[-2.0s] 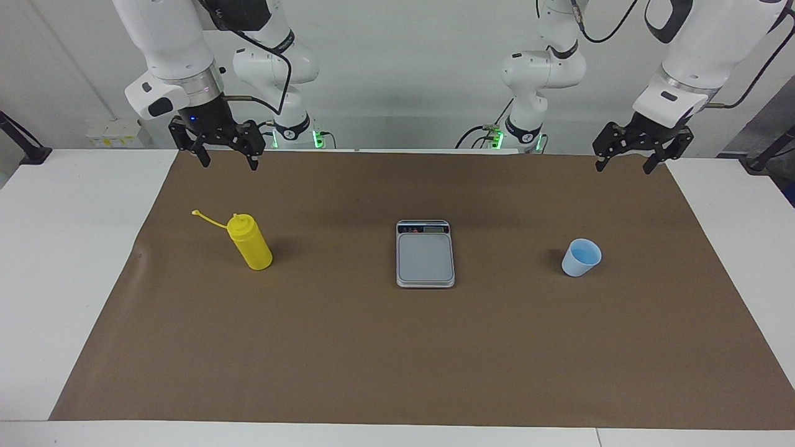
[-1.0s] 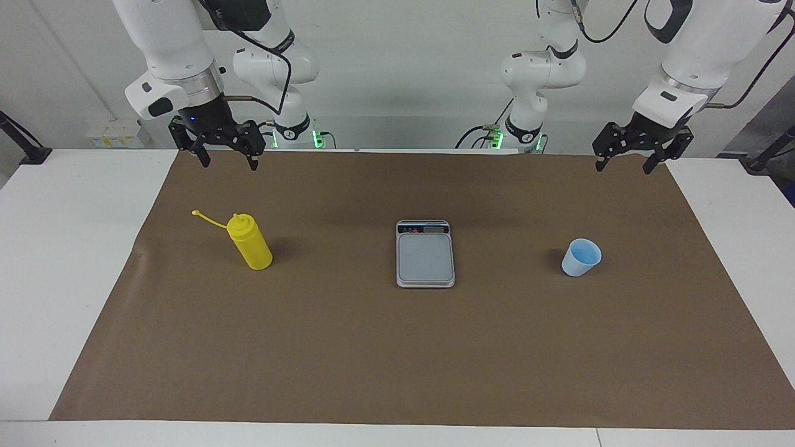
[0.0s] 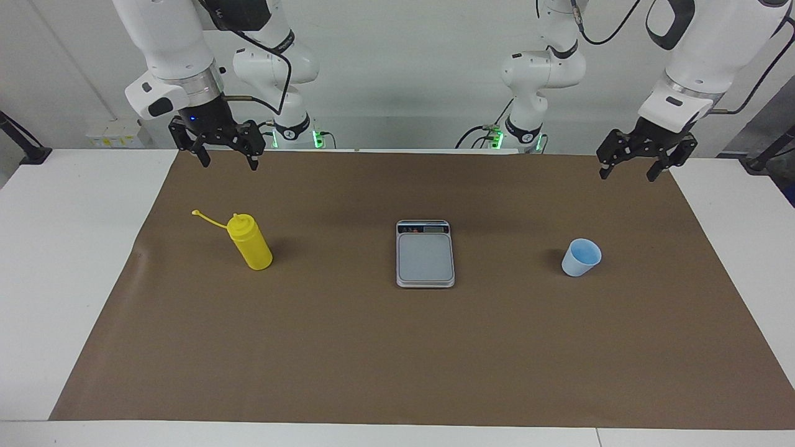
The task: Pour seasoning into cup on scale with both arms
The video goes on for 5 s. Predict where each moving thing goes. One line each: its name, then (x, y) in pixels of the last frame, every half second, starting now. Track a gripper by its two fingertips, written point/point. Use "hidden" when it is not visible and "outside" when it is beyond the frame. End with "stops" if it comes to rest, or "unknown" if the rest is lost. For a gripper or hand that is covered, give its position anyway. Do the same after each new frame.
light blue cup: (580, 257) (580, 257) (580, 257) (580, 257) (580, 257) (584, 257) (592, 247) (527, 235) (453, 234) (422, 240) (424, 242)
robot's left gripper: (606, 175)/(650, 177) (608, 206)/(648, 205) (602, 243)/(637, 241) (591, 250)/(623, 246) (581, 260)/(610, 254) (596, 258)/(597, 258) (610, 247)/(612, 247) (543, 235)/(544, 235) (462, 233)/(463, 233) (435, 240)/(436, 239) (434, 242)/(435, 242)

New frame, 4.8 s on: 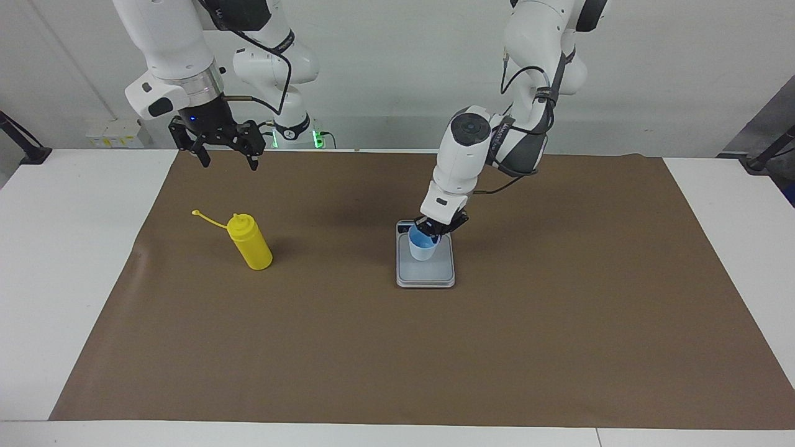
robot's left gripper: (434, 241)/(435, 241) (435, 241)/(437, 240) (426, 241)/(450, 236) (482, 236)/(517, 228) (545, 219)/(584, 216) (592, 215)/(634, 217) (621, 210)/(664, 213) (620, 183)/(666, 188) (609, 173)/(654, 177) stops
robot's right gripper: (208, 164)/(253, 167) (209, 164)/(254, 167) (186, 168)/(228, 171) (172, 190)/(212, 180) (179, 213)/(212, 196) (196, 235)/(225, 212) (224, 241)/(250, 217) (243, 251)/(270, 227) (244, 256)/(270, 231) (249, 255)/(266, 239) (249, 260)/(265, 246)

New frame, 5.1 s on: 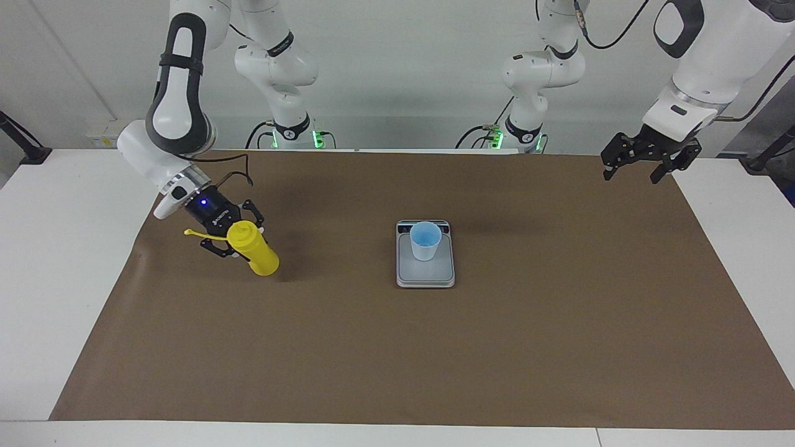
yellow squeeze bottle: (252, 247) (271, 242) (311, 234) (346, 231) (353, 238) (361, 245) (368, 252) (371, 249) (371, 245) stops
robot's right gripper: (252, 260)/(267, 245) (272, 256)/(288, 240) (305, 248)/(322, 234) (338, 244)/(354, 231) (350, 249)/(362, 237) (362, 255)/(368, 245) (368, 263)/(367, 254) (373, 258)/(366, 250) (374, 252)/(365, 244) stops

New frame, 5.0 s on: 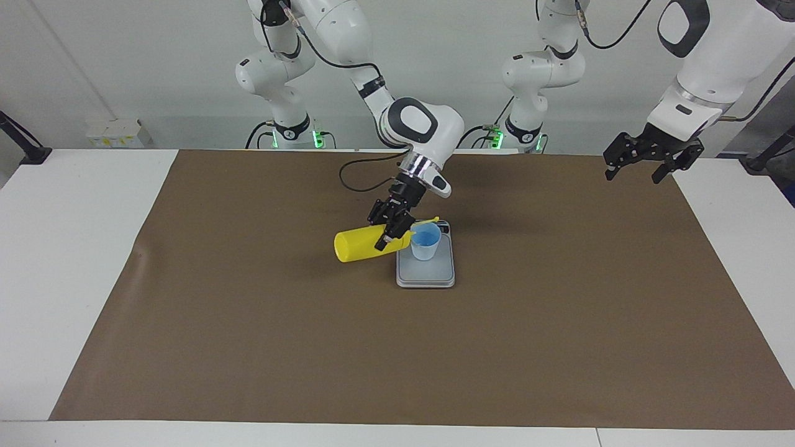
yellow squeeze bottle: (374, 242) (374, 242) (372, 242) (357, 238) (329, 233) (301, 234) (274, 237) (258, 241) (265, 246) (272, 250) (277, 253)
robot's right gripper: (378, 250)/(368, 243) (377, 250)/(368, 244) (376, 250)/(367, 243) (354, 249)/(354, 240) (318, 245)/(330, 235) (292, 235)/(308, 221) (255, 242)/(269, 225) (266, 255)/(278, 237) (279, 258)/(290, 241) (282, 258)/(293, 242) (272, 263)/(292, 234)

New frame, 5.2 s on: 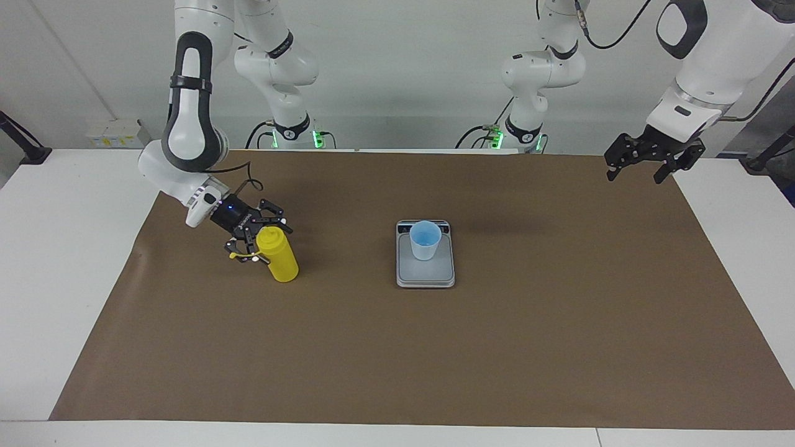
robot's right gripper: (271, 263)/(291, 234) (253, 261)/(274, 233) (221, 255)/(239, 228) (183, 253)/(201, 226) (183, 236)/(212, 207) (200, 218)/(242, 197) (213, 194)/(260, 183) (209, 172)/(258, 166) (192, 164)/(241, 160) (182, 119)/(232, 116) (178, 137)/(225, 138)

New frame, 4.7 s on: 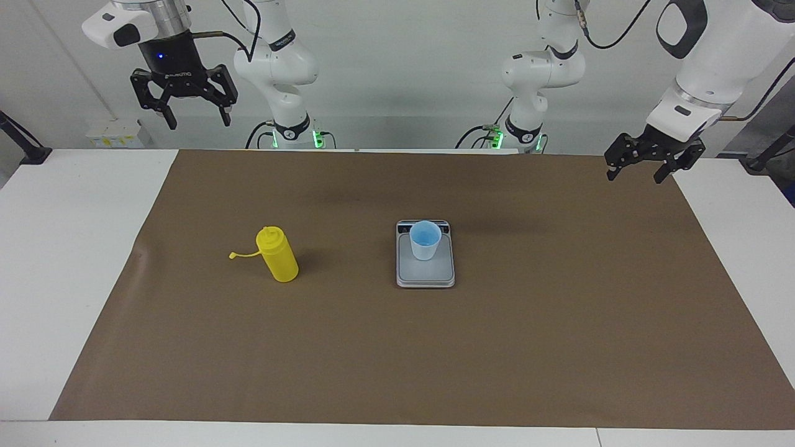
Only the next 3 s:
robot's right gripper: (176, 125)/(226, 123) (191, 156)/(236, 159) (197, 168)/(239, 174) stops

